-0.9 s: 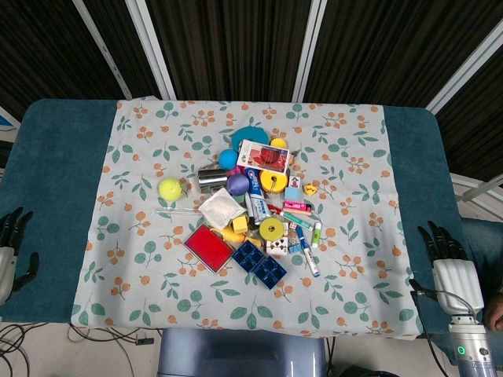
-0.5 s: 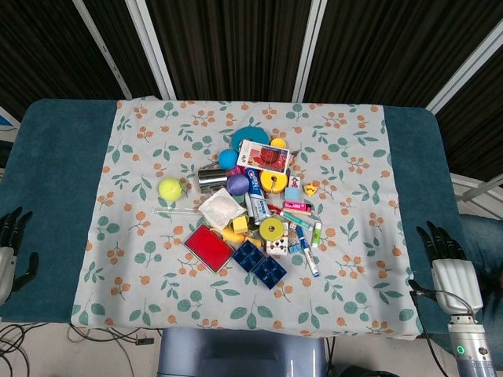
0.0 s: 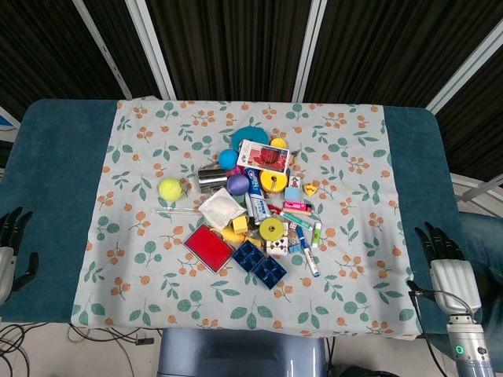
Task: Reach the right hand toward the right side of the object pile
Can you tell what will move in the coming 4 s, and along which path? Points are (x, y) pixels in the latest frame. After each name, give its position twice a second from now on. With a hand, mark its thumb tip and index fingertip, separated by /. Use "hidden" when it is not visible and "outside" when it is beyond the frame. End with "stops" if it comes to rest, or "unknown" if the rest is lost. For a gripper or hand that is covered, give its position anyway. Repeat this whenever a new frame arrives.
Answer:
left robot hand: (35, 253)/(32, 211) (34, 253)/(31, 211) (30, 252)/(26, 211) (26, 252)/(21, 210) stops
right robot hand: (407, 281)/(415, 228) (400, 280)/(408, 226) (357, 242)/(357, 193) (318, 214)/(316, 171) (301, 206)/(302, 170) (293, 204)/(296, 172) (289, 200)/(291, 174) (289, 192)/(291, 171) (292, 185)/(295, 164)

